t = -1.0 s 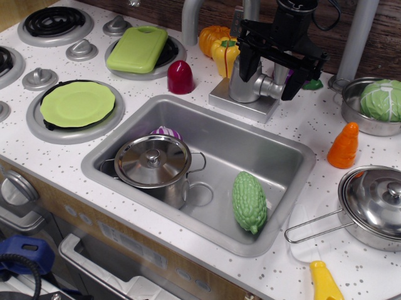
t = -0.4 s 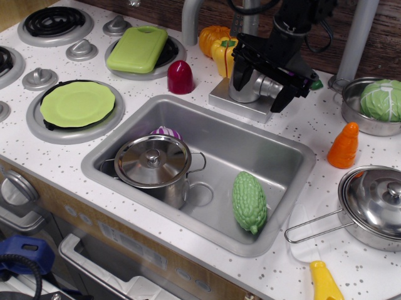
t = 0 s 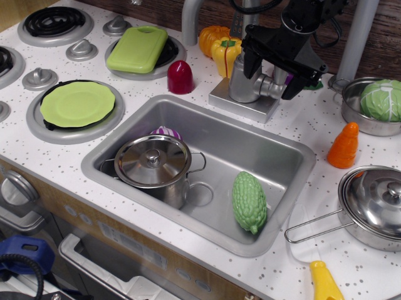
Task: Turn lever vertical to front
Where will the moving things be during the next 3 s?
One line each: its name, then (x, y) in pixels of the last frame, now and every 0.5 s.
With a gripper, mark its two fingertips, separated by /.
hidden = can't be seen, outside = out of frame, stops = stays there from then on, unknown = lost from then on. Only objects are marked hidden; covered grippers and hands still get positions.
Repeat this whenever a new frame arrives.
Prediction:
silver faucet lever: (278, 75) (278, 75) (278, 75) (278, 77) (275, 84) (273, 92) (270, 100)
black gripper: (248, 77)/(285, 99) (257, 71)/(288, 88) (265, 64)/(291, 76) (270, 61)/(292, 71) (260, 75)/(289, 86) (251, 90)/(285, 102) (241, 104)/(281, 118)

